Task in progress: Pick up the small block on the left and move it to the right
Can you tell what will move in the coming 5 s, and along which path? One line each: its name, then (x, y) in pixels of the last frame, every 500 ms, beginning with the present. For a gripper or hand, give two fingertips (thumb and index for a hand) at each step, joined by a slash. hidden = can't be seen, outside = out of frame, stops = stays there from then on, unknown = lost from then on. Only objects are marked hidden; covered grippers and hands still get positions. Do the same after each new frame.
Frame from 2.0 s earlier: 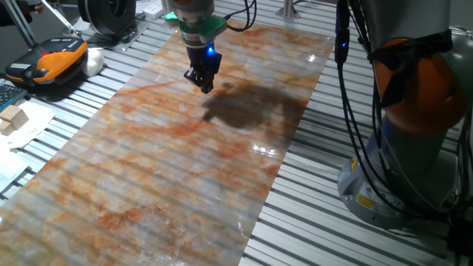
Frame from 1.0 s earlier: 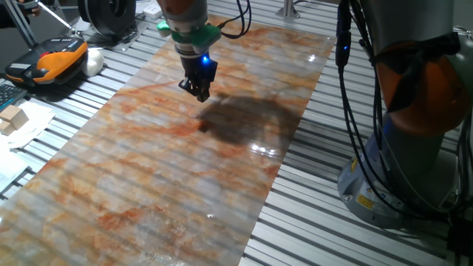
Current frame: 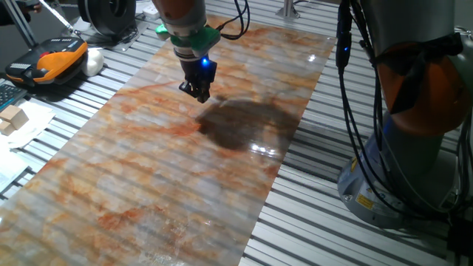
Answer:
small wooden block: (203, 98) (203, 98) (203, 98) (203, 98) (203, 98) (196, 102) (188, 108) (179, 113) (169, 120) (159, 132) (155, 141)
gripper: (201, 100)/(206, 96) (201, 100)/(205, 97) (202, 100)/(206, 96) (201, 100)/(205, 96) (201, 100)/(205, 96) (198, 102)/(202, 98) (187, 110)/(192, 107) (177, 116)/(182, 112) (166, 122)/(171, 118) (156, 134)/(162, 130) (153, 144)/(159, 140)

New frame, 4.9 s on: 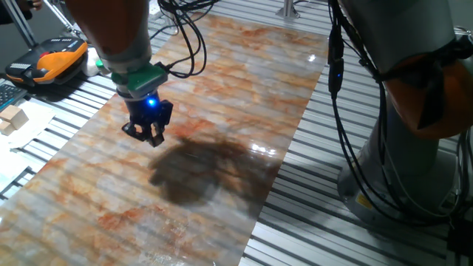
small wooden block: (156, 140) (153, 145) (150, 151) (150, 158) (150, 164) (150, 169) (150, 172) (150, 174) (151, 177) stops
operator's hand: (35, 2)/(41, 7) (33, 4)/(39, 8) (32, 6)/(38, 10) (33, 8)/(38, 12) (33, 11)/(38, 15) (33, 13)/(38, 17) (33, 15)/(39, 20) stops
gripper: (153, 143)/(159, 139) (150, 149)/(156, 145) (147, 155)/(153, 150) (148, 161)/(154, 156) (147, 168)/(154, 163) (147, 171)/(153, 166) (146, 173)/(152, 169) (146, 175)/(152, 171) stops

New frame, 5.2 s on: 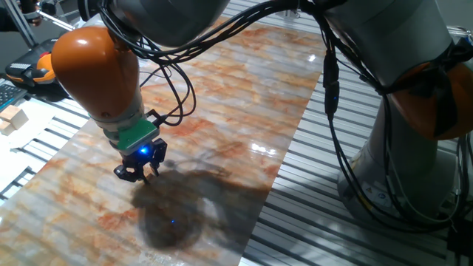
operator's hand: (34, 18)/(40, 22) (34, 17)/(40, 22) (33, 15)/(39, 19) (33, 11)/(38, 16) (31, 3)/(37, 6) outside outside outside outside outside outside
gripper: (145, 179)/(154, 172) (144, 178)/(154, 171) (143, 173)/(153, 167) (149, 166)/(150, 165) (151, 146)/(151, 146) (154, 127)/(154, 127) (157, 117)/(157, 117) (165, 106)/(165, 106) (175, 97)/(175, 97) (177, 96)/(177, 96) (179, 94)/(179, 94)

